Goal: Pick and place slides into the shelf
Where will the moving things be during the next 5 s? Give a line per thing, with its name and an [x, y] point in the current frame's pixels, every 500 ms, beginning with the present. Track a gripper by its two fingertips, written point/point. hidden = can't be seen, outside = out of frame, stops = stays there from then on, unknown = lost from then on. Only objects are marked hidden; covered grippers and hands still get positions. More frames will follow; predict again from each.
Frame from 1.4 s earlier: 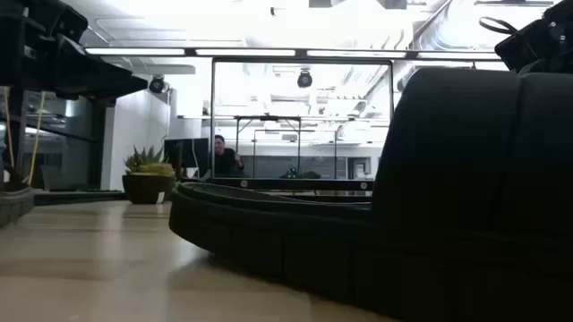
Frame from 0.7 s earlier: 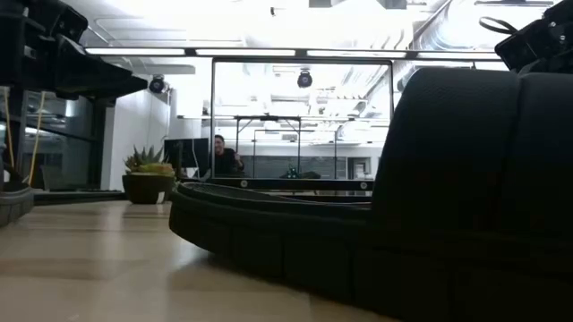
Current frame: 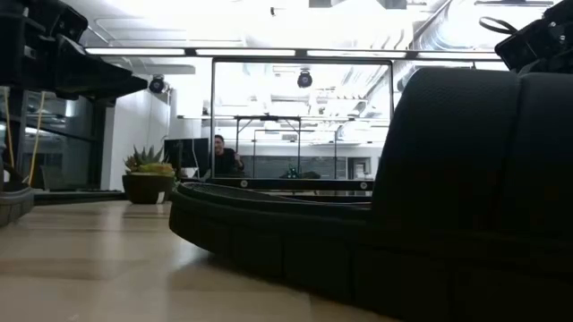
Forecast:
robot's left gripper: [145, 83]/[132, 76] [145, 83]/[132, 76] [145, 83]/[132, 76] [145, 83]/[132, 76] [145, 83]/[132, 76] [145, 83]/[132, 76] [145, 81]/[132, 75] [147, 69]/[135, 61] [147, 63]/[135, 55] [147, 41]/[136, 29] [140, 2]/outside
robot's right gripper: [466, 108]/[441, 117] [466, 109]/[441, 117] [466, 109]/[441, 117] [466, 108]/[441, 117] [466, 108]/[441, 117] [466, 108]/[441, 117] [466, 108]/[441, 117] [466, 110]/[441, 116] [466, 110]/[441, 116] [462, 90]/[438, 100] [444, 71]/[431, 85]

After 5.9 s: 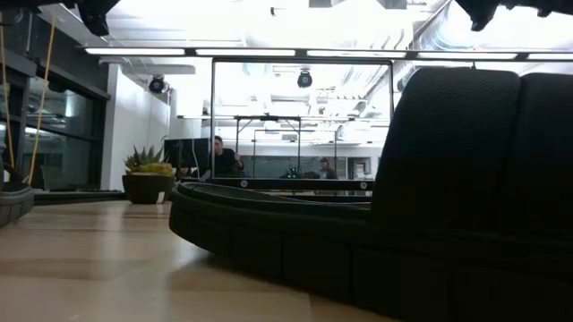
black slide sandal: [443, 215] [443, 215] [443, 215] [443, 215] [443, 215] [443, 215] [443, 215] [443, 215] [443, 215] [431, 207] [399, 186]
robot's left gripper: outside outside outside outside outside outside outside [143, 1]/outside stops
robot's right gripper: outside outside outside outside outside/[399, 7] outside/[442, 16] outside/[469, 42] outside/[515, 51] outside/[541, 127] outside/[499, 147] [525, 177]/[501, 166]

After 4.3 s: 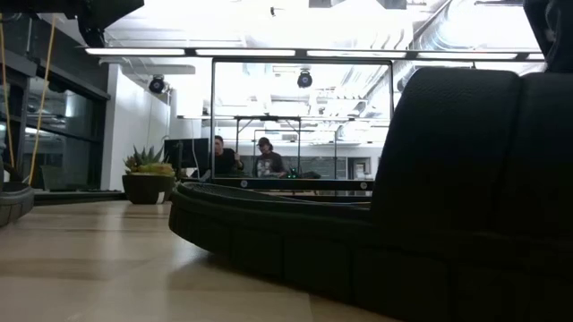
black slide sandal: [443, 215] [412, 194] [381, 174] [349, 154] [318, 38] [233, 4] hidden hidden hidden [302, 70] [312, 89]
robot's left gripper: outside outside outside [143, 1]/outside [143, 0]/outside [143, 0]/outside [143, 0]/outside [144, 6]/outside [145, 11]/outside [145, 13]/outside outside
robot's right gripper: outside/[506, 147] [555, 187]/[502, 164] [478, 171]/[476, 170] [419, 152]/[419, 152] [378, 43]/[378, 43] outside outside [296, 34]/[296, 34] [298, 65]/[298, 65] [327, 72]/[327, 72] [335, 86]/[335, 86]

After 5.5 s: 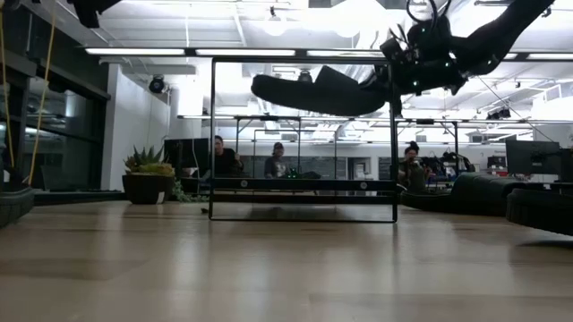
black slide sandal: [320, 94] [311, 108] [294, 121] [290, 136] [292, 143] [293, 145] [296, 149] [299, 156] [299, 165] [300, 169] [300, 171]
black slide sandal: [551, 211] [551, 211] [551, 211] [551, 211] [554, 210] [558, 209] [564, 209] stops
robot's left gripper: outside [156, 1]/outside [161, 8]/outside stops
robot's right gripper: [342, 93]/[342, 93] [333, 107]/[333, 107] [315, 127]/[315, 127] [312, 134]/[312, 134] [314, 137]/[314, 137] [317, 141]/[317, 141] [318, 142]/[318, 142] [322, 152]/[322, 152] [321, 158]/[321, 158] stops

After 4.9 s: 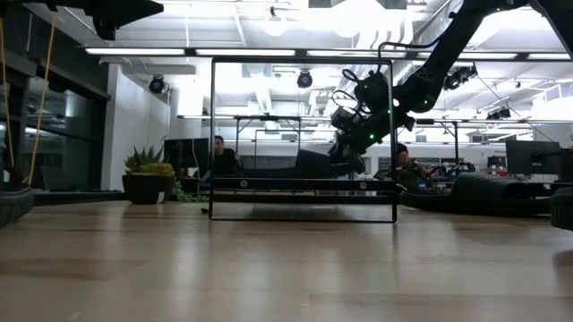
black slide sandal: [300, 171] [300, 172] [301, 173] [302, 173] [305, 173] [309, 173] [314, 173] stops
black metal shelf: [303, 143] [303, 143] [304, 143] [306, 143] [316, 143] [324, 143] [332, 143] [340, 143] stops
robot's right gripper: [322, 161]/[322, 161] [322, 161]/[322, 160] [327, 170]/[326, 164] [329, 173]/[329, 165] [334, 172]/[334, 164] [337, 169]/[337, 162] [343, 170]/[342, 164] [349, 174]/[348, 167] [351, 166]/[350, 160] [354, 150]/[353, 145] [362, 133]/[361, 131]

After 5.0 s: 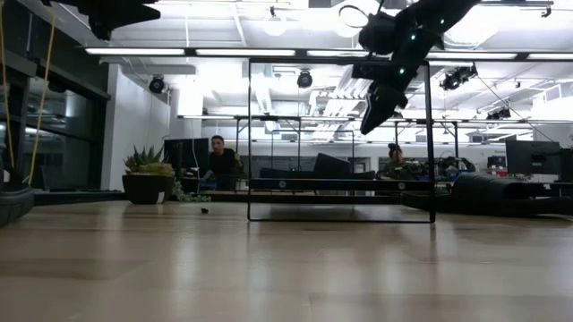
robot's left gripper: [160, 14]/[160, 1] [159, 6]/outside [154, 3]/outside stops
robot's right gripper: [362, 133]/[361, 131] [383, 131]/[382, 131] [402, 133]/[401, 133] [437, 139]/[434, 133] [460, 121]/[457, 112] [488, 135]/[483, 121] [498, 161]/[493, 147] [501, 162]/[497, 148] [506, 173]/[500, 156] [521, 186]/[514, 168] [524, 197]/[521, 183]

